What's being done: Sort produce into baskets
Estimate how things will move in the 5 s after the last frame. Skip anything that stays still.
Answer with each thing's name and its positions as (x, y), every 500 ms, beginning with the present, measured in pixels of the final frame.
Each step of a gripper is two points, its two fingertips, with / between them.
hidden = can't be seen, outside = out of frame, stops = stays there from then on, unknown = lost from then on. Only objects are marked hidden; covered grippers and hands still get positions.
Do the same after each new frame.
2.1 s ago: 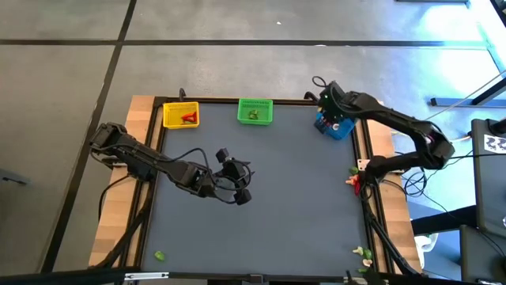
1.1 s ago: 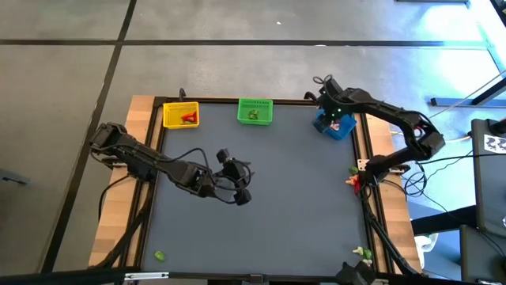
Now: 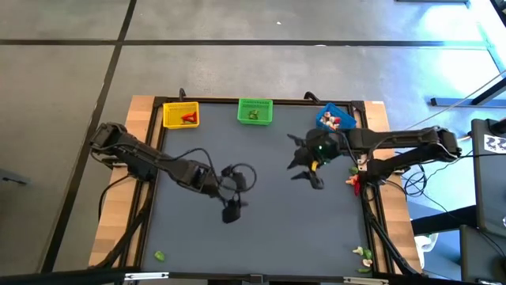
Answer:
robot's left gripper: (248, 191)/(249, 203) (219, 227)/(218, 241) (193, 247)/(191, 261) (170, 258)/(168, 269) (159, 255)/(157, 264) (161, 250)/(159, 259) (160, 250)/(160, 255) (172, 249)/(172, 251) (212, 229)/(212, 231) (242, 195)/(242, 198) (260, 139)/(261, 141)

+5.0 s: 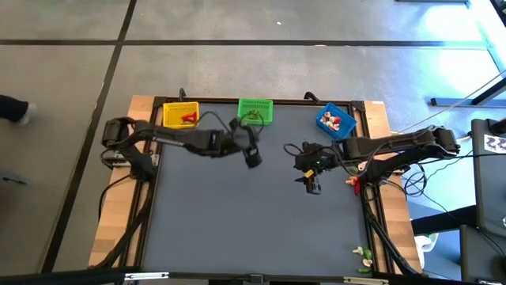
robot's left gripper: (260, 139)/(261, 141) (258, 112)/(259, 114) (252, 105)/(256, 109) (252, 127)/(257, 134) (256, 160)/(259, 168) (257, 164)/(259, 173) (257, 164)/(260, 173) (257, 164)/(260, 173) (257, 164)/(260, 173) (250, 162)/(253, 170) (253, 161)/(254, 170)
robot's right gripper: (295, 181)/(295, 168) (297, 183)/(296, 171) (296, 183)/(295, 171) (313, 192)/(312, 180) (339, 190)/(340, 178) (345, 187)/(347, 176) (352, 184)/(352, 177) (352, 180)/(352, 179) (341, 179)/(341, 179) (325, 177)/(325, 176) (320, 161)/(320, 161)

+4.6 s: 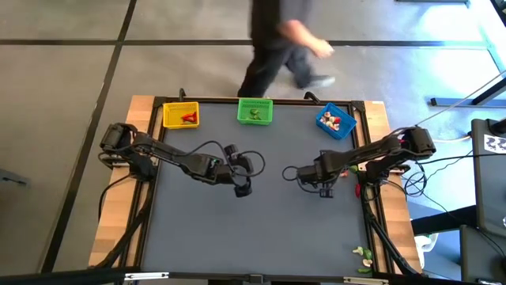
robot's left gripper: (251, 162)/(253, 170) (254, 157)/(256, 166) (258, 141)/(260, 149) (259, 138)/(261, 147) (259, 138)/(261, 147) (259, 141)/(262, 149) (260, 145)/(262, 153) stops
robot's right gripper: (326, 176)/(326, 175) (319, 152)/(319, 152) (332, 123)/(332, 123) (336, 121)/(340, 117) (332, 143)/(338, 137) (333, 164)/(339, 158) (336, 171)/(343, 165) (339, 174)/(345, 167) (342, 177)/(345, 169) (345, 178)/(346, 173) (341, 174)/(341, 172)

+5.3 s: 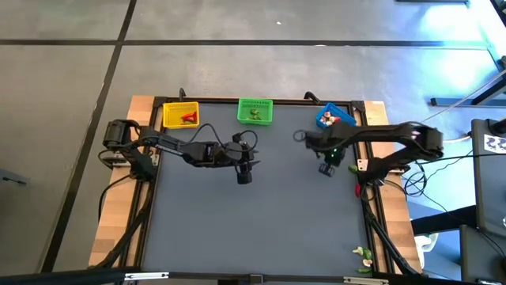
green toy vegetable: (353, 169) (353, 169) (353, 169) (353, 169) (353, 169) (353, 169) (353, 169) hidden (284, 151) (273, 150) (268, 153)
robot's right gripper: (334, 162)/(335, 161) (334, 132)/(336, 131) (336, 130)/(343, 125) (339, 155)/(345, 149) (347, 169)/(352, 162) (351, 171)/(354, 164) (354, 173)/(356, 169) (342, 167)/(343, 166) (291, 153)/(291, 152) (271, 152)/(272, 151) (265, 157)/(265, 156)

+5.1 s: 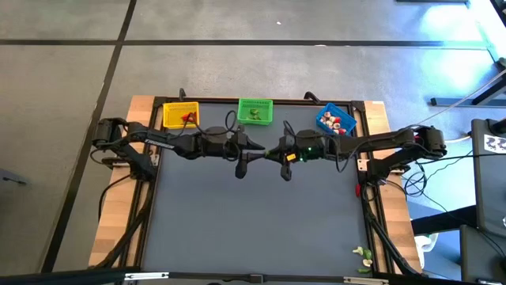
green toy vegetable: (267, 154) (267, 154) (267, 154) (266, 151) (259, 130) (252, 119) stops
robot's left gripper: (265, 149)/(265, 156) (265, 153)/(265, 157) (265, 158)/(265, 158) (265, 151)/(265, 151) (258, 130)/(258, 130) (251, 117)/(251, 117) (250, 112)/(250, 112) (251, 114)/(251, 114) (250, 112)/(251, 115) (250, 111)/(253, 116) (252, 135)/(253, 140)
robot's right gripper: (264, 157)/(265, 155) (264, 155)/(264, 154) (263, 156)/(263, 155) (271, 161)/(272, 152) (281, 166)/(283, 158) (280, 171)/(283, 163) (280, 172)/(282, 164) (279, 171)/(282, 164) (279, 171)/(282, 164) (282, 171)/(284, 164) (298, 185)/(301, 177)

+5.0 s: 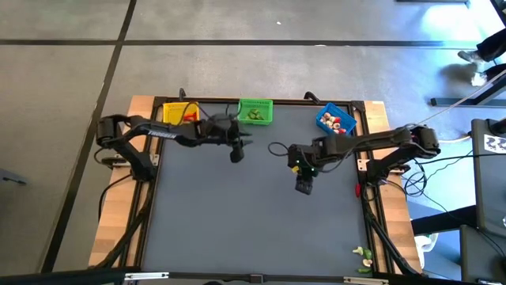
cream toy mushroom: (358, 250) hidden hidden hidden hidden hidden hidden hidden hidden hidden (330, 122)
robot's left gripper: (252, 135)/(253, 140) (254, 148)/(254, 154) stops
robot's right gripper: (298, 185)/(301, 177) (325, 214)/(330, 206) (342, 242)/(346, 228) (356, 260)/(358, 247) (357, 256)/(359, 243) (359, 252)/(359, 251) (328, 226)/(329, 224) (320, 187)/(321, 185) (329, 142)/(330, 141) (333, 118)/(334, 117) (332, 117)/(338, 112)

